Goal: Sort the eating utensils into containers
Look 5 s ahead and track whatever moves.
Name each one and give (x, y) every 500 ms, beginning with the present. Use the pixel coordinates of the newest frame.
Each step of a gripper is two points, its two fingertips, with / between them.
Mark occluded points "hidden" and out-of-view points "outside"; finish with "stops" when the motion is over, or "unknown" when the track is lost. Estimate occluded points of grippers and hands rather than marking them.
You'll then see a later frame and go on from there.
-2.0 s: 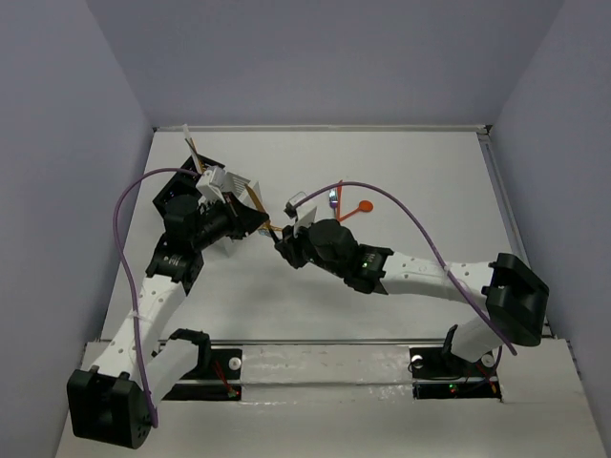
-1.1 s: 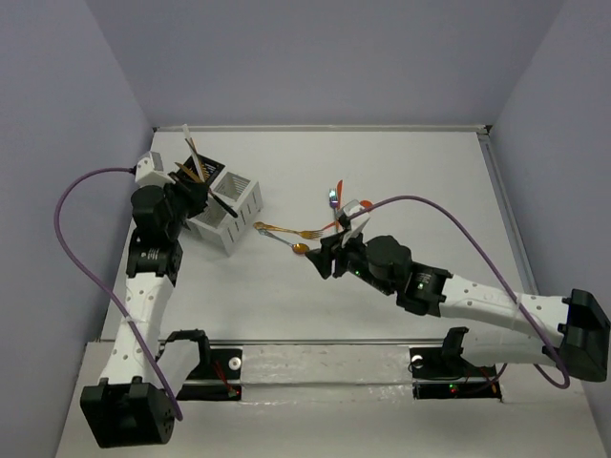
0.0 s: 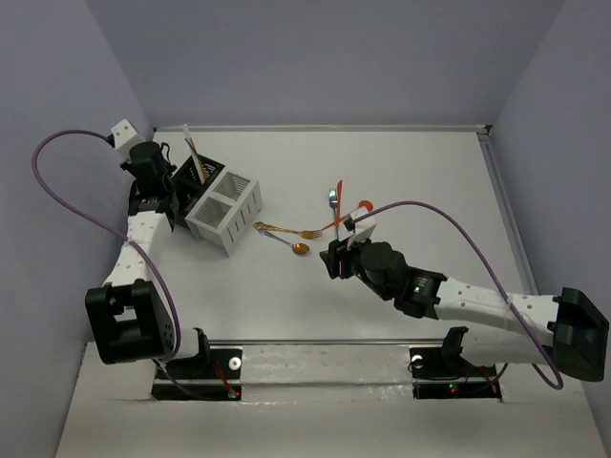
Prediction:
orange plastic knife: (339, 205) (339, 205) (339, 205) (339, 205) hidden hidden hidden hidden (291, 205) (276, 218) (267, 212)
robot's left gripper: (152, 159)/(152, 159) (148, 176)/(171, 161) (168, 147)/(196, 131) (206, 189)/(234, 186) (218, 193)/(244, 194) (221, 194)/(247, 196) (222, 194)/(248, 196) (233, 196)/(257, 197) (265, 211)/(281, 209) (273, 212)/(277, 211) (273, 205)/(273, 205)
robot's right gripper: (320, 251)/(336, 243) (327, 243)/(342, 237) (340, 234)/(346, 233) (346, 221)/(352, 220) (334, 218)/(342, 218) (338, 219)/(342, 219) (340, 219)/(341, 219) (340, 214)/(341, 214) (296, 233)/(297, 232) (286, 246)/(287, 245) (284, 248)/(296, 240)

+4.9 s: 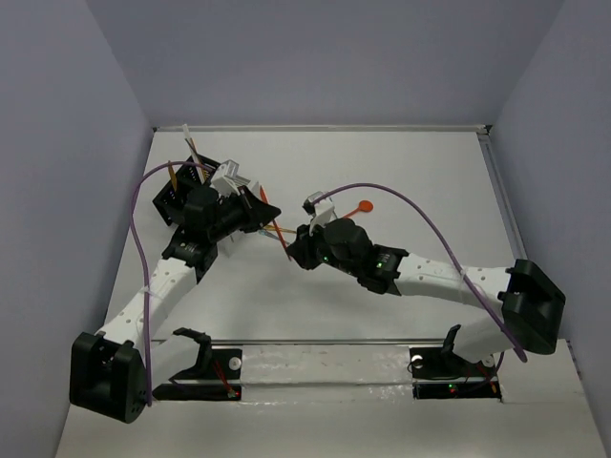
orange plastic knife: (275, 222) (246, 188) (201, 186) (163, 184) (171, 189) hidden (175, 192) stops
iridescent fork: (339, 221) (339, 221) (339, 221) (339, 221) (339, 221) (339, 221) (339, 221) (339, 221) (338, 221) (336, 208) (317, 208)
robot's left gripper: (278, 209)/(278, 209) (241, 169)/(241, 169) (144, 164)/(144, 163) (141, 161)/(141, 161) (142, 170)/(161, 155) (172, 146)/(199, 131) (220, 185)/(247, 183) (230, 199)/(255, 203) (234, 201)/(259, 206) (239, 202)/(262, 206) (250, 206)/(269, 206)
robot's right gripper: (285, 248)/(290, 246) (303, 248)/(320, 237) (319, 256)/(338, 245) (317, 259)/(336, 248) (316, 262)/(335, 251) (318, 257)/(330, 251) (336, 233)/(347, 231) (338, 236)/(350, 233) (340, 232)/(344, 230) (340, 225)/(340, 225) (309, 223)/(309, 223)

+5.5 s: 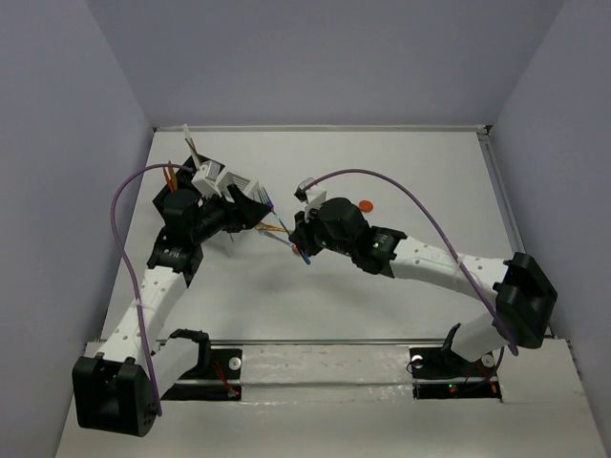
iridescent fork: (283, 224) (274, 234) (261, 227) (226, 175) (206, 154) hidden hidden hidden (204, 189) stops
robot's left gripper: (254, 208)/(270, 207) (262, 204)/(262, 204) (253, 202)/(253, 202) (203, 144)/(203, 144) (179, 137)/(179, 137) (193, 139)/(193, 139) (191, 150)/(222, 145) (204, 128)/(238, 123) (223, 192)/(253, 192) (222, 195)/(252, 197) (224, 196)/(254, 199)
robot's right gripper: (289, 237)/(289, 237) (277, 246)/(277, 246) (276, 259)/(293, 243) (312, 256)/(332, 243) (321, 255)/(342, 242) (318, 257)/(338, 244) (316, 260)/(337, 247) (318, 255)/(324, 252) (307, 235)/(315, 230) (298, 241)/(307, 230) (295, 233)/(297, 231)

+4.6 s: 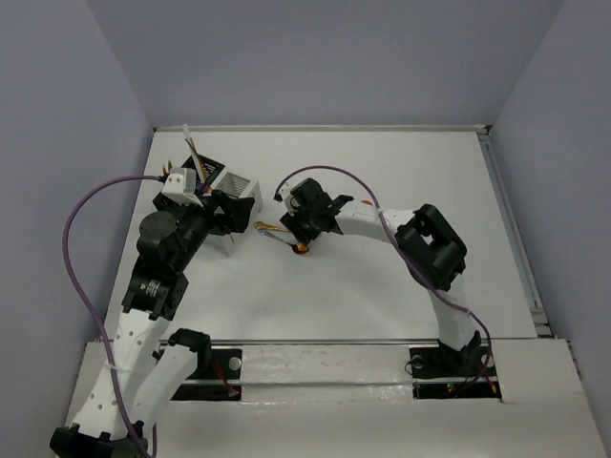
gold fork: (288, 230) (289, 228) (298, 207) (298, 212) (296, 228) (295, 234) (295, 227) (295, 220) (292, 223) (281, 216) (265, 203)
robot's left gripper: (222, 195)/(252, 198) (225, 196)/(254, 199) (226, 196)/(253, 198) (254, 203)/(274, 203) (269, 212)/(282, 210) (281, 210)/(281, 210) (269, 204)/(269, 204) (258, 198)/(258, 198) (260, 204)/(260, 204) (255, 206)/(255, 206) (226, 202)/(246, 200)
robot's right gripper: (297, 241)/(306, 230) (295, 232)/(295, 231) (300, 216)/(300, 216) (305, 225)/(305, 225) (300, 233)/(300, 233) (298, 238)/(298, 238) (302, 234)/(326, 213) (307, 229)/(327, 220) (305, 220)/(310, 217) (300, 218)/(301, 217) (283, 194)/(283, 194)

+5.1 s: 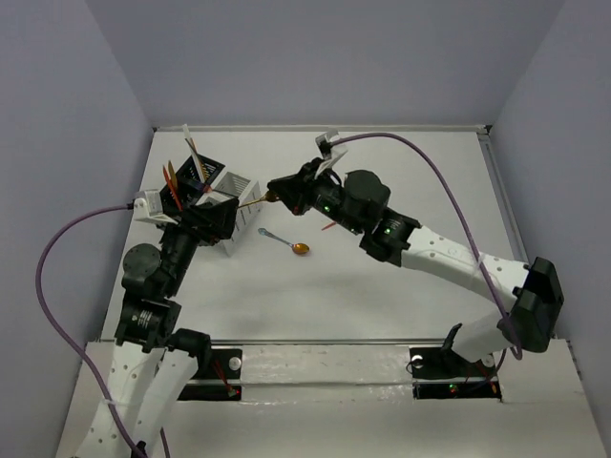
gold fork: (261, 199) (255, 187) (262, 183) (256, 164) (248, 177) (242, 186) (247, 183) stops
robot's left gripper: (211, 202)/(235, 198) (174, 214)/(206, 207) (175, 215)/(208, 208) (177, 214)/(209, 208) (177, 214)/(210, 208) (179, 214)/(212, 208) (184, 214)/(216, 209) (186, 213)/(218, 209) (188, 213)/(220, 210) (190, 213)/(222, 210) (210, 211)/(240, 213)
robot's right gripper: (272, 181)/(272, 181) (263, 165)/(263, 165) (268, 161)/(268, 161) (255, 133)/(255, 133) (245, 145)/(245, 145) (227, 156)/(248, 140) (286, 195)/(294, 191) (302, 245)/(320, 244) (304, 244)/(315, 247) (299, 247)/(305, 249) (312, 243)/(312, 243)

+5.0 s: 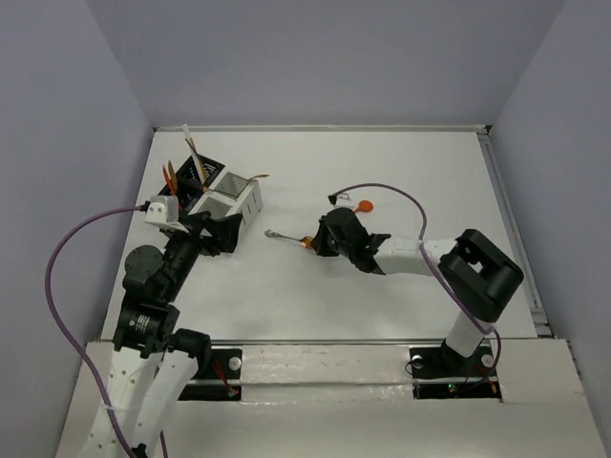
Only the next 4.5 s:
gold spoon with silver handle: (291, 239) (300, 244) (292, 249) (283, 252) (280, 254) (281, 258) (281, 258) (260, 220) (210, 181) (198, 171)
robot's left gripper: (210, 211)/(240, 213) (258, 222)/(278, 231) (285, 244)/(300, 255) (295, 254)/(297, 256) (295, 255)/(299, 258) (295, 254)/(298, 256) (296, 254)/(296, 254) (277, 218)/(277, 218) (203, 164)/(203, 164) (196, 167)/(196, 167)
robot's right gripper: (312, 243)/(312, 243) (321, 238)/(321, 238) (308, 232)/(308, 232) (301, 234)/(301, 234) (299, 235)/(299, 235) (301, 238)/(301, 238) (301, 237)/(302, 233) (322, 224)/(344, 202) (338, 234)/(361, 220) (338, 233)/(360, 220)

